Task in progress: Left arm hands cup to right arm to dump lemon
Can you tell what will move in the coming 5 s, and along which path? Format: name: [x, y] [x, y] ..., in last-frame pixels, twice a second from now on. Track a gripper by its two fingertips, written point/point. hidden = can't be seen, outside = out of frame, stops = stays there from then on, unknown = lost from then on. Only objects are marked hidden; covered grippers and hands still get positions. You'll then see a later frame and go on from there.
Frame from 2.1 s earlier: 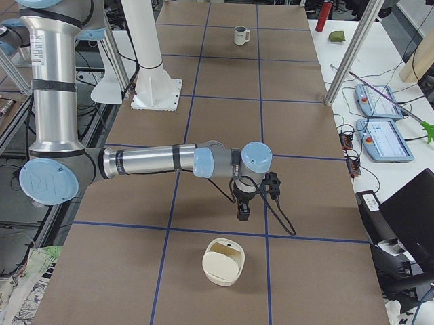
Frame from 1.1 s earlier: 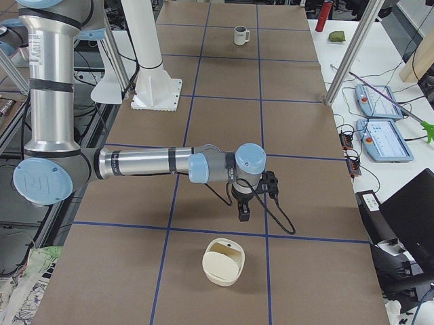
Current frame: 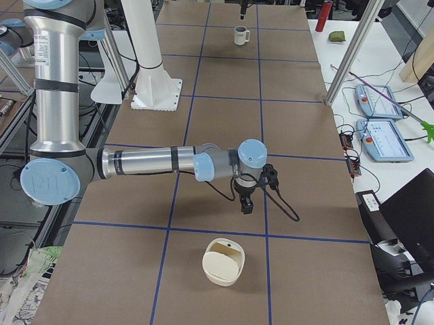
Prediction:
white mug: [241, 36] [241, 36] [241, 36] [244, 35] [249, 34] [254, 33] [258, 41] [255, 57] [261, 65] [268, 71] [271, 72]
robot's left gripper: [240, 21]/[238, 26] [240, 27]/[237, 32] [240, 31]/[237, 36] [239, 35]/[238, 37] [242, 35]/[242, 35] [250, 31]/[250, 31] [252, 39]/[252, 39] [249, 54]/[250, 55] [257, 66]/[258, 67] [263, 70]/[263, 70] [262, 69]/[262, 69]
robot's right gripper: [238, 189]/[244, 210] [238, 189]/[244, 210] [238, 190]/[244, 211] [238, 189]/[244, 210] [239, 189]/[245, 210] [243, 187]/[251, 207] [252, 174]/[263, 192] [266, 146]/[279, 162] [272, 112]/[283, 126] [263, 94]/[273, 106] [259, 88]/[268, 99]

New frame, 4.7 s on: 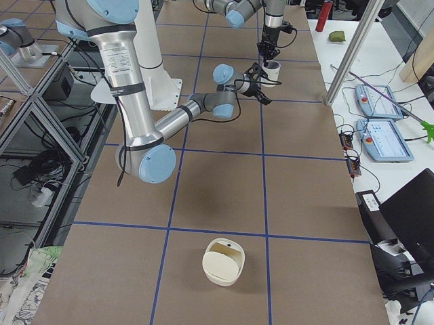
white mug: [271, 74] [271, 70] [271, 66] [270, 63] [266, 61] [263, 58] [261, 58] [260, 58] [258, 59] [256, 59] [254, 60]
robot's left gripper: [263, 69]/[263, 69] [262, 68]/[262, 68] [262, 65]/[262, 65] [259, 55]/[260, 55] [255, 53]/[256, 54] [255, 53]/[255, 53] [254, 53]/[254, 54] [253, 54]/[253, 54] [251, 54]/[252, 54] [248, 55]/[248, 55] [246, 56]/[246, 56]
robot's right gripper: [260, 91]/[270, 102] [257, 87]/[267, 97] [250, 80]/[259, 90] [248, 74]/[256, 84] [248, 65]/[256, 75] [243, 64]/[250, 74] [243, 64]/[250, 73] [244, 63]/[250, 73] [245, 62]/[252, 72] stops

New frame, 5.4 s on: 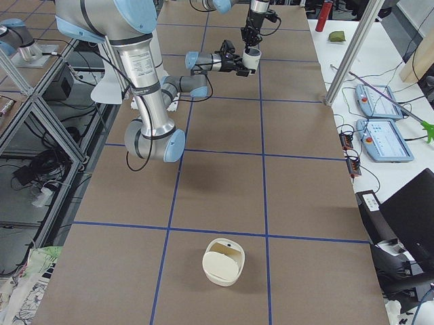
white mug: [252, 60] [251, 61] [251, 61] [253, 70] [258, 90] [263, 110] [261, 141] [255, 179] [249, 207] [242, 216] [236, 224]
robot's left gripper: [244, 56]/[244, 56] [243, 57]/[243, 57] [242, 56]/[244, 57] [242, 36]/[254, 41] [251, 28]/[264, 32] [253, 30]/[265, 34] [253, 32]/[265, 36] [253, 34]/[265, 38] stops
robot's right gripper: [249, 62]/[255, 72] [249, 63]/[255, 72] [250, 63]/[256, 72] [250, 65]/[255, 74] [252, 78]/[257, 86] [259, 104]/[264, 116] [267, 137]/[269, 154] [261, 169]/[260, 190] [252, 197]/[248, 218] [248, 205]/[239, 221] [247, 212]/[235, 220]

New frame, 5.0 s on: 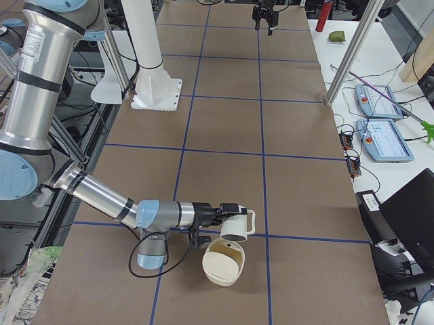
white mug: [236, 224] [234, 229] [237, 225] [241, 220] [255, 204] [277, 182] [291, 158] [288, 133] [284, 108] [272, 91] [261, 74]
robot's left gripper: [255, 35]/[266, 39] [256, 35]/[267, 39] [257, 35]/[268, 39] [256, 37]/[268, 41] [256, 38]/[267, 42] [258, 40]/[267, 45] [259, 39]/[266, 44] [256, 40]/[263, 45] [256, 41]/[263, 46] [254, 43]/[261, 49] [250, 45]/[257, 52]
robot's right gripper: [247, 212]/[235, 220] [248, 221]/[234, 219] [245, 232]/[232, 225] [253, 223]/[239, 215] [265, 201]/[250, 197] [291, 171]/[274, 179] [299, 143]/[289, 160] [297, 123]/[295, 142] [282, 108]/[284, 122] [266, 86]/[267, 95] [259, 73]/[260, 82]

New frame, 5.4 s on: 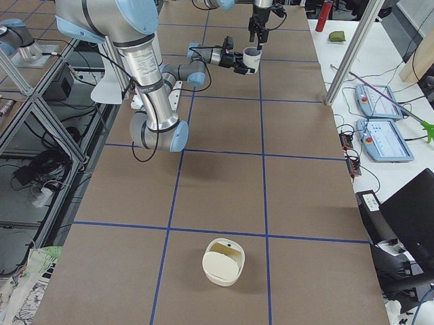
white mug: [252, 60] [251, 59] [250, 58] [251, 57] [251, 57] [251, 57] [252, 55] [255, 52] [257, 48] [255, 44] [252, 39]
robot's left gripper: [249, 46]/[256, 53] [247, 45]/[254, 52] [245, 44]/[251, 50] [243, 47]/[248, 53] [243, 49]/[247, 53] [243, 50]/[245, 53] [244, 51]/[244, 51] [243, 49]/[244, 49] [250, 42]/[250, 42] [253, 37]/[254, 37] [246, 35]/[246, 35]
robot's right gripper: [254, 64]/[255, 72] [253, 62]/[254, 70] [252, 62]/[254, 71] [252, 61]/[254, 69] [252, 60]/[254, 69] [252, 60]/[254, 69] [253, 62]/[254, 70] [249, 65]/[250, 75] [245, 72]/[247, 81] [252, 85]/[254, 95] [265, 103]/[269, 113]

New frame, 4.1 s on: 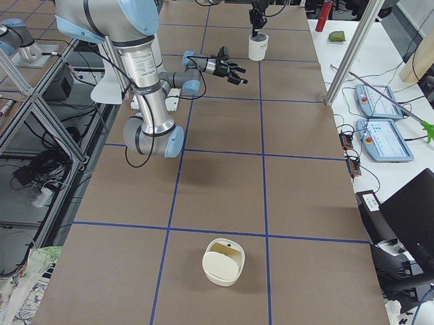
white mug: [258, 47] [254, 43] [251, 38] [248, 34] [245, 32] [243, 33] stops
robot's left gripper: [251, 40]/[251, 40] [252, 37]/[252, 37] [245, 34]/[245, 34] [245, 30]/[245, 30] [242, 28]/[242, 28] [240, 31]/[239, 31] [242, 28]/[240, 32] [251, 10]/[249, 15] outside/[251, 4] stops
robot's right gripper: [246, 73]/[248, 83] [255, 89]/[257, 99] [268, 108]/[273, 119] [275, 124]/[281, 138] [269, 144]/[277, 159] [265, 149]/[274, 164] [264, 148]/[274, 163] [264, 153]/[272, 170] [262, 166]/[267, 185] [246, 186]/[251, 208] [243, 185]/[248, 207]

